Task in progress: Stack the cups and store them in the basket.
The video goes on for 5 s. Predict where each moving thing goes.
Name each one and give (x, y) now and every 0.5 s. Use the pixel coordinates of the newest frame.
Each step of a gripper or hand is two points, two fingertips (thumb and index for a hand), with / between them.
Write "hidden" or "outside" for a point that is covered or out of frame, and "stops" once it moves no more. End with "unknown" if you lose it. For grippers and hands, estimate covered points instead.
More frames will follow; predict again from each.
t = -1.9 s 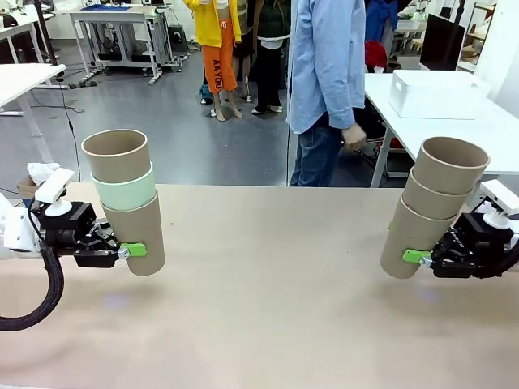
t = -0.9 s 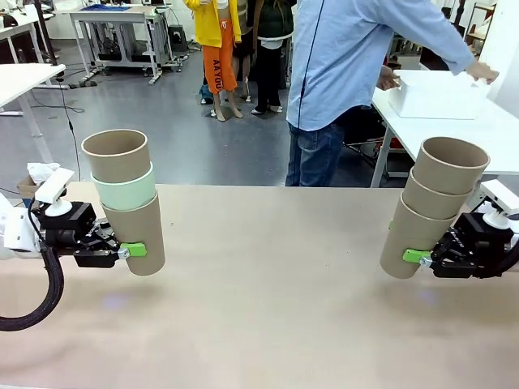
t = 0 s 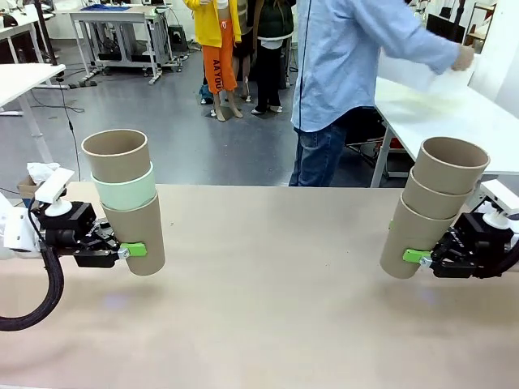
white plastic basket: (426, 70) (421, 62) (414, 58) (413, 59) (405, 71) (368, 93) (316, 113) (304, 125) (290, 149) (281, 200) (278, 231)
hand on the left: (470, 53)/(469, 66) (436, 47)/(444, 59) (415, 45)/(428, 58) (422, 43)/(421, 54) (384, 55)/(389, 67) (319, 74)/(322, 87) (251, 86)/(247, 101) (236, 97)/(229, 111) (217, 117)/(207, 131) (196, 154)/(183, 173) (188, 172)/(171, 195)
hand on the right: outside (401, 29)/(403, 38) (399, 28)/(402, 37) (408, 29)/(414, 33) (420, 37)/(427, 41) (406, 58)/(414, 62) (373, 79)/(382, 85) (367, 93)/(377, 101) (362, 115)/(374, 127) (364, 158)/(374, 173) (365, 181)/(376, 199)

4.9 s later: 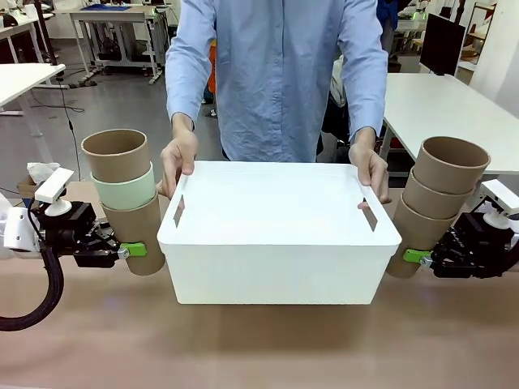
brown cup: (135, 233) (135, 233) (135, 233) (135, 233) (135, 233) (135, 232) (135, 230) (146, 200) (161, 165) (219, 205) (244, 227)
mint green cup: (128, 202) (128, 202) (128, 202) (128, 202) (128, 202) (128, 201) (127, 199) (146, 160) (171, 118) (246, 173) (276, 209)
brown cup: (120, 173) (120, 173) (120, 173) (120, 173) (120, 173) (120, 172) (119, 169) (145, 124) (180, 74) (270, 145) (304, 194)
hand on the left: (187, 173)/(171, 195) (189, 169)/(172, 192) (189, 172)/(172, 193) (189, 173)/(173, 195) (185, 182)/(173, 206) (179, 202)/(172, 225) (177, 206)/(169, 228) (179, 206)/(171, 228) (182, 206)/(174, 228) (180, 205)/(172, 227) (178, 204)/(171, 226)
hand on the right: (365, 183)/(376, 200) (363, 173)/(376, 192) (365, 174)/(378, 193) (368, 177)/(380, 195) (370, 179)/(381, 198) (367, 169)/(380, 192) (363, 173)/(377, 195) (365, 172)/(379, 194) (367, 171)/(381, 193) (366, 173)/(380, 195) (364, 174)/(378, 196)
robot's left gripper: (146, 252)/(159, 224) (146, 252)/(159, 224) (146, 252)/(159, 224) (146, 252)/(159, 224) (146, 252)/(159, 224) (146, 252)/(159, 224) (145, 250)/(159, 223) (129, 202)/(148, 179) (159, 188)/(177, 165) (238, 249)/(241, 220) (254, 247)/(254, 222)

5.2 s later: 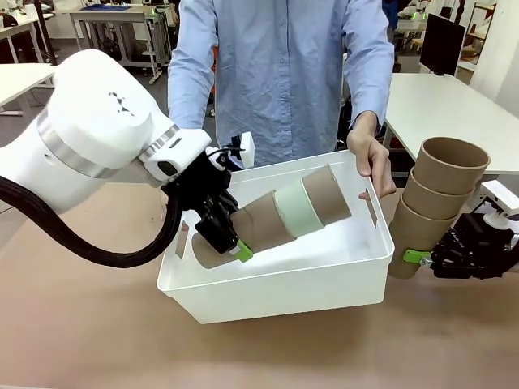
white plastic basket: (279, 239) (278, 235) (277, 231) (278, 228) (278, 228) (273, 226) (274, 224) (274, 222) (273, 221) (272, 220) (266, 219)
brown cup: (245, 230) (247, 240) (249, 250) (247, 258) (234, 269) (229, 266) (227, 260) (225, 257) (224, 257) (222, 257) (221, 253)
mint green cup: (277, 216) (279, 228) (281, 241) (279, 251) (263, 261) (258, 259) (258, 254) (259, 252) (258, 253) (258, 254) (272, 259)
brown cup: (304, 204) (306, 219) (307, 234) (306, 244) (289, 254) (285, 252) (286, 250) (287, 249) (286, 251) (285, 252) (298, 261)
hand on the left: (178, 203)/(170, 225) (178, 201)/(170, 223) (178, 199)/(170, 221) (181, 196)/(173, 218) (184, 196)/(176, 218) (179, 192)/(171, 214) (177, 178)/(168, 199) (175, 168)/(166, 189) (175, 166)/(166, 186) (175, 163)/(166, 184) (179, 147)/(170, 169)
hand on the right: (364, 175)/(378, 197) (362, 170)/(376, 192) (361, 166)/(373, 187) (362, 164)/(374, 186) (362, 167)/(372, 189) (360, 168)/(371, 189) (365, 172)/(376, 192) (368, 175)/(379, 194) (368, 179)/(379, 198) (368, 182)/(378, 201) (362, 194)/(371, 212)
robot's left gripper: (250, 257)/(251, 231) (254, 277)/(255, 251) (258, 290)/(258, 264) (260, 286)/(260, 258) (258, 264)/(258, 235) (206, 203)/(216, 179) (73, 175)/(98, 150) (41, 192)/(65, 164) stops

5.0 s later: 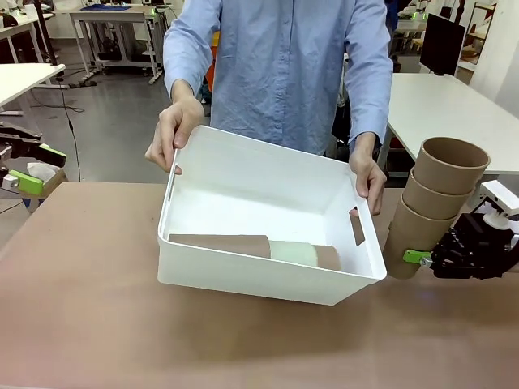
brown cup: (221, 253) (229, 251) (231, 252) (234, 254) (232, 256) (230, 258) (227, 261) stops
mint green cup: (272, 259) (290, 261) (293, 262) (295, 263) (294, 265) (292, 268) (289, 271) stops
brown cup: (298, 261) (316, 265) (318, 267) (320, 268) (320, 270) (318, 272) stops
brown cup: (414, 236) (416, 233) (414, 191) (413, 149) (377, 162) (355, 173) (339, 174) (306, 184) (293, 202) (283, 218) (283, 223)
brown cup: (428, 207) (431, 204) (420, 156) (410, 108) (363, 128) (334, 143) (318, 149) (281, 167) (269, 189) (258, 208) (258, 216)
brown cup: (443, 180) (446, 177) (426, 122) (405, 68) (350, 94) (315, 114) (296, 124) (258, 151) (245, 176) (234, 199) (235, 209)
hand on the left: (179, 147)/(170, 169) (187, 141)/(177, 165) (190, 142)/(180, 165) (193, 143)/(183, 166) (190, 146)/(181, 169) (188, 149)/(178, 172) (185, 151)/(175, 173) (182, 153)/(172, 177) stops
hand on the right: (362, 194)/(371, 212) (364, 199)/(372, 216) (367, 201)/(375, 218) (369, 203)/(377, 220) (368, 205)/(377, 222) (368, 207)/(377, 224) stops
robot's right gripper: (388, 227)/(402, 253) (389, 225)/(404, 251) (417, 177)/(434, 197) (394, 146)/(401, 164) (348, 173)/(346, 195) (344, 174)/(342, 197) (330, 175)/(328, 200) (302, 186)/(298, 210) (286, 209)/(282, 234) (280, 218)/(277, 244) (282, 219)/(279, 248)

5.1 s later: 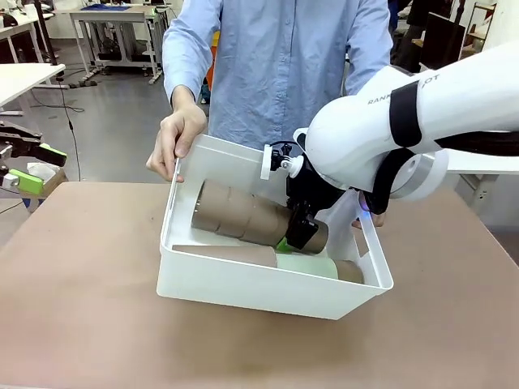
white plastic basket: (268, 229) (270, 230) (272, 230) (274, 229) (271, 222) (269, 216) (266, 203) (273, 158) (272, 133) (273, 121) (292, 111)
brown cup: (226, 264) (229, 266) (231, 266) (232, 264) (229, 259) (229, 252) (228, 236) (242, 182) (243, 153) (244, 140) (265, 129)
mint green cup: (291, 272) (292, 273) (294, 272) (296, 270) (294, 261) (292, 250) (287, 236) (292, 182) (287, 152) (285, 137) (302, 124)
brown cup: (320, 276) (320, 277) (322, 276) (325, 274) (325, 262) (323, 250) (318, 237) (317, 182) (308, 152) (305, 136) (320, 122)
brown cup: (284, 224) (301, 237) (308, 238) (311, 236) (313, 226) (312, 218) (309, 205) (308, 161) (298, 137) (293, 125) (307, 114)
brown cup: (259, 217) (276, 229) (282, 230) (284, 230) (284, 222) (283, 216) (281, 203) (285, 158) (279, 134) (276, 124) (291, 115)
brown cup: (235, 211) (252, 223) (257, 225) (258, 225) (259, 220) (259, 215) (256, 201) (264, 156) (261, 133) (259, 124) (276, 115)
hand on the left: (181, 156)/(171, 178) (184, 159)/(175, 182) (184, 160)/(176, 182) (183, 160)/(175, 182) (175, 161)/(166, 182) (173, 162)/(163, 182) (174, 146)/(163, 165) (197, 109)/(189, 124) (202, 91)/(197, 104) (204, 86)/(201, 100) (227, 82)/(226, 95)
hand on the right: (366, 209)/(375, 226) (365, 212)/(374, 228) (367, 209)/(375, 225) (369, 204)/(377, 221) (368, 187)/(378, 206) (365, 173)/(375, 192) (361, 162)/(371, 180) (352, 121)/(361, 135) (335, 100)/(344, 112) (322, 86)/(331, 96) (334, 74)/(343, 80)
robot's right gripper: (282, 221)/(279, 249) (289, 208)/(285, 238) (329, 167)/(327, 196) (403, 140)/(411, 168) (438, 162)/(455, 189) (439, 169)/(455, 196) stops

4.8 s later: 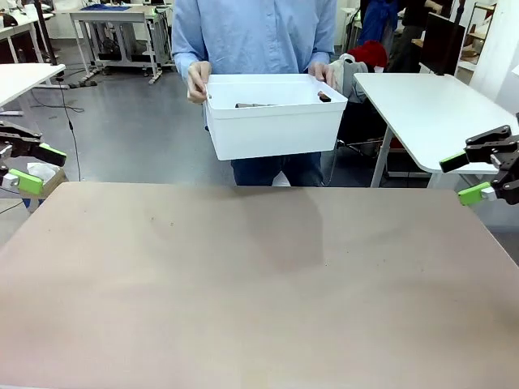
white plastic basket: (275, 115) (317, 104) (392, 79) (417, 77) (442, 75) (449, 91) (449, 100) stops
brown cup: (247, 134) (292, 122) (376, 94) (408, 91) (440, 88) (449, 104) (449, 112) stops
mint green cup: (286, 130) (326, 116) (397, 88) (419, 83) (441, 79) (448, 95) (448, 100) stops
brown cup: (305, 128) (341, 113) (407, 83) (424, 79) (440, 75) (446, 89) (445, 94) stops
brown cup: (292, 119) (328, 107) (395, 82) (413, 79) (430, 76) (435, 92) (434, 100) stops
brown cup: (276, 119) (315, 109) (387, 83) (409, 81) (430, 78) (436, 94) (435, 102) stops
brown cup: (259, 118) (302, 109) (379, 86) (405, 83) (430, 81) (437, 96) (437, 104) stops
hand on the left: (206, 81)/(204, 96) (259, 83)/(260, 92) (367, 66)/(360, 75) (412, 65)/(406, 75) (456, 65)/(451, 75) (470, 83)/(465, 92) (467, 95)/(462, 104) (425, 112)/(419, 119) (394, 126)/(388, 133) (369, 139)/(364, 147) (349, 149)/(344, 158)
hand on the right: (320, 79)/(329, 88) (354, 66)/(362, 70) (402, 42)/(410, 44) (410, 44)/(417, 45) (417, 45)/(424, 47) (422, 63)/(429, 65) (423, 69)/(430, 71) outside outside outside outside

